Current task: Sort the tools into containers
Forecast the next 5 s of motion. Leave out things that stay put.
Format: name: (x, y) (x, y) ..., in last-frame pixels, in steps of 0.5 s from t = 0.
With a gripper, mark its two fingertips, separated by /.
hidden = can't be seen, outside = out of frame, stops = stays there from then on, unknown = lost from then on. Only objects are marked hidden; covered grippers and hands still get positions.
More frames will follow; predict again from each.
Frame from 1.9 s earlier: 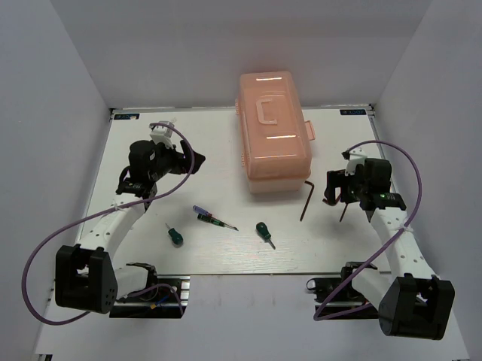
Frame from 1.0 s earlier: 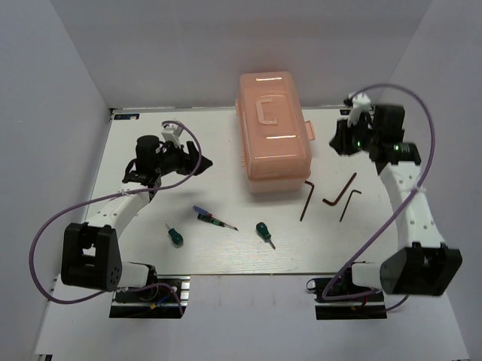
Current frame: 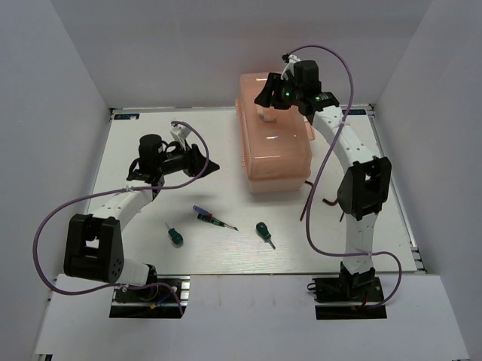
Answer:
robot's left gripper: (210, 161)/(219, 166) (210, 160)/(219, 166) (210, 151)/(219, 157) (226, 119)/(234, 123) (250, 115)/(259, 119) (258, 111)/(271, 114) (259, 110)/(269, 110) (262, 110)/(267, 110) (262, 110)/(267, 110) (261, 110)/(265, 109) (218, 95)/(222, 94)
robot's right gripper: (255, 101)/(266, 102) (252, 109)/(265, 110) (254, 108)/(262, 111) (252, 108)/(259, 112) (252, 108)/(258, 112) (254, 105)/(260, 110) (296, 88)/(308, 90) (320, 128)/(329, 134) (305, 123)/(311, 129) (304, 131)/(305, 131) (312, 131)/(313, 132)

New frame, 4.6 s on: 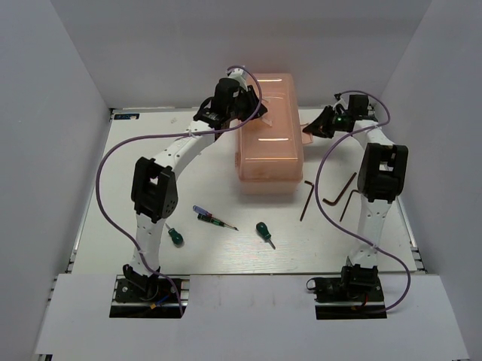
pink plastic toolbox: (270, 133) (280, 132) (291, 132) stops
robot's left gripper: (260, 110)/(264, 109) (208, 94)/(211, 94) (183, 134)/(183, 134) (218, 115)/(218, 115) (249, 117)/(249, 117) (250, 133)/(262, 135) (252, 129)/(264, 132) (255, 126)/(266, 128) (271, 120)/(281, 124) (271, 115)/(283, 119) (271, 111)/(283, 115)
robot's right gripper: (305, 131)/(305, 131) (315, 131)/(316, 132) (328, 131)/(329, 132) (327, 129)/(335, 136) (348, 90)/(348, 90) (267, 99)/(277, 99) (272, 104)/(283, 105) (275, 110)/(286, 112) (277, 109)/(284, 112) (277, 108)/(282, 112) (279, 105)/(283, 109)

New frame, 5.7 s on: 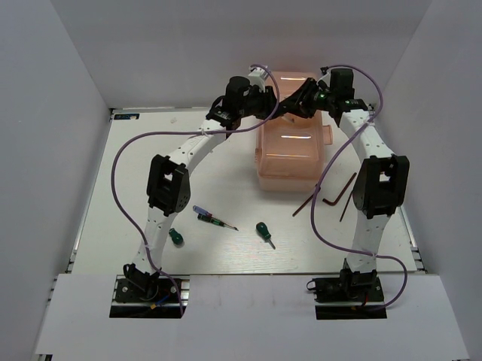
robot's left gripper: (281, 110)/(286, 111) (282, 110)/(286, 111) (282, 110)/(286, 110) (282, 110)/(286, 109) (285, 108)/(289, 108) (283, 108)/(287, 108) (280, 108)/(283, 108) (268, 99)/(272, 99) (239, 103)/(243, 102) (212, 114)/(212, 114) (216, 115)/(233, 115)
robot's right gripper: (280, 104)/(283, 108) (296, 95)/(306, 99) (342, 136)/(355, 143) (331, 136)/(341, 144) (329, 137)/(329, 137) (329, 137)/(330, 138) (328, 137)/(329, 138) (328, 137)/(329, 138) (327, 138)/(328, 138) (329, 138)/(330, 138) (344, 121)/(365, 123)

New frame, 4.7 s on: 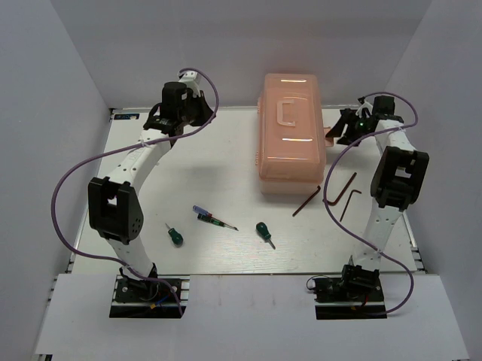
robot's left gripper: (215, 115)/(215, 115) (226, 113)/(240, 113) (249, 124)/(257, 124) (258, 125)/(267, 126) (263, 125)/(272, 126) (264, 123)/(273, 124) (263, 120)/(272, 122) (271, 109)/(281, 112) (275, 106)/(285, 108) (268, 107)/(280, 109) (249, 122)/(265, 122)
robot's right gripper: (328, 136)/(337, 142) (341, 84)/(351, 82) (271, 103)/(281, 104) (271, 107)/(285, 108) (272, 111)/(285, 113) (280, 111)/(282, 113) (280, 109)/(281, 110) (277, 108)/(278, 109) (275, 111)/(276, 112) (275, 111)/(280, 115) (271, 110)/(279, 113)

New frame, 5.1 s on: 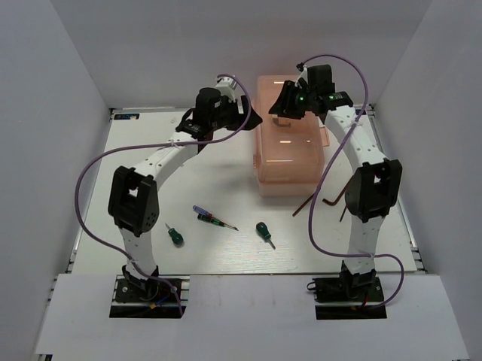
robot's left gripper: (245, 119)/(261, 120) (246, 110)/(263, 113) (258, 109)/(271, 115) (261, 114)/(274, 118) (267, 110)/(280, 113) (274, 112)/(285, 113) (276, 112)/(286, 112) (276, 110)/(282, 109) (276, 110)/(281, 109) (277, 110)/(281, 109) (271, 108)/(276, 107)
robot's right gripper: (270, 112)/(278, 114) (272, 114)/(281, 116) (272, 114)/(274, 115) (273, 111)/(275, 113) (274, 110)/(275, 112) (272, 107)/(276, 111) (307, 97)/(316, 98) (333, 134)/(346, 138) (323, 131)/(332, 139) (321, 136)/(321, 136) (322, 136)/(323, 136)

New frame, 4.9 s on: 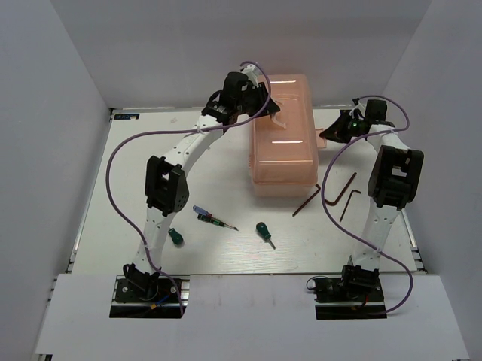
pink plastic toolbox: (283, 135) (280, 130) (269, 129) (263, 134) (256, 140) stops
thick brown hex key: (341, 192) (341, 192) (341, 192) (341, 192) (341, 192) (341, 192) (341, 192) (342, 192) (347, 186) (349, 161) (304, 144)
robot's left gripper: (273, 109)/(278, 108) (258, 103)/(263, 102) (221, 107)/(226, 106) (199, 130)/(203, 129) (158, 146)/(175, 138) (161, 148)/(178, 142) (177, 198)/(187, 193) (180, 195)/(194, 194) (196, 196)/(202, 197) (225, 195)/(230, 199) (277, 209)/(285, 222)
robot's right gripper: (322, 136)/(323, 136) (323, 136)/(324, 137) (323, 137)/(323, 137) (327, 136)/(328, 137) (328, 136)/(329, 137) (338, 143)/(355, 148) (350, 190)/(355, 192) (340, 190)/(346, 193) (350, 194)/(350, 194) (354, 160)/(354, 160) (302, 144)/(306, 144)

